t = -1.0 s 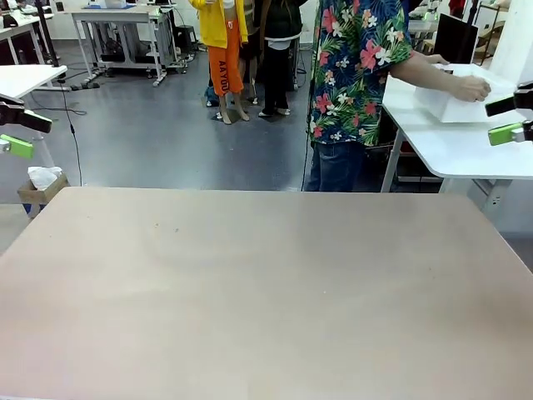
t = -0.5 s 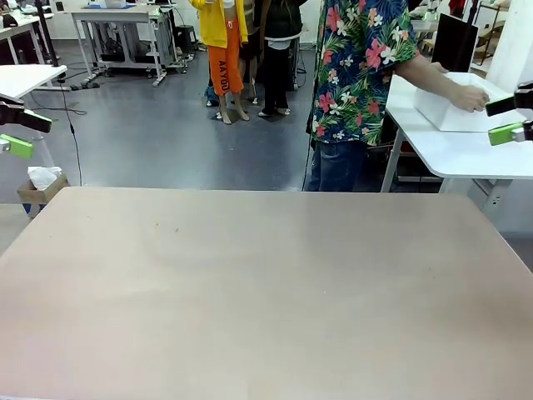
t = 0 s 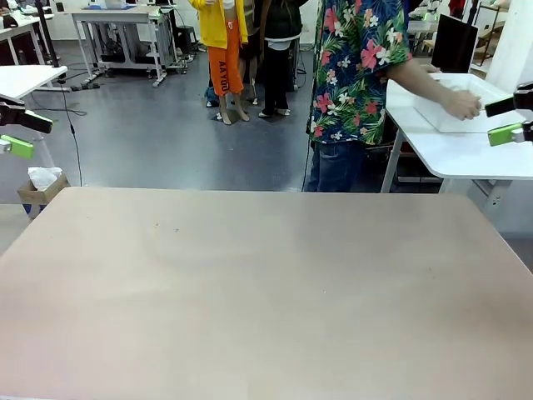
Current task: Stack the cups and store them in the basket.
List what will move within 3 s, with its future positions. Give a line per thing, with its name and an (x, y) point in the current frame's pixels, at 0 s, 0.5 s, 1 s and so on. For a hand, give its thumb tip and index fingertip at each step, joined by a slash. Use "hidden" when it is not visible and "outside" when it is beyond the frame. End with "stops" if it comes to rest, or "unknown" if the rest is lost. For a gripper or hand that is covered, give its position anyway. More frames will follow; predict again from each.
hand on the right: (480, 98)/(480, 107) (396, 127)/(394, 137) (345, 155)/(342, 163) (344, 153)/(342, 161) (346, 152)/(344, 160) (349, 151)/(346, 161) (351, 150)/(348, 161)

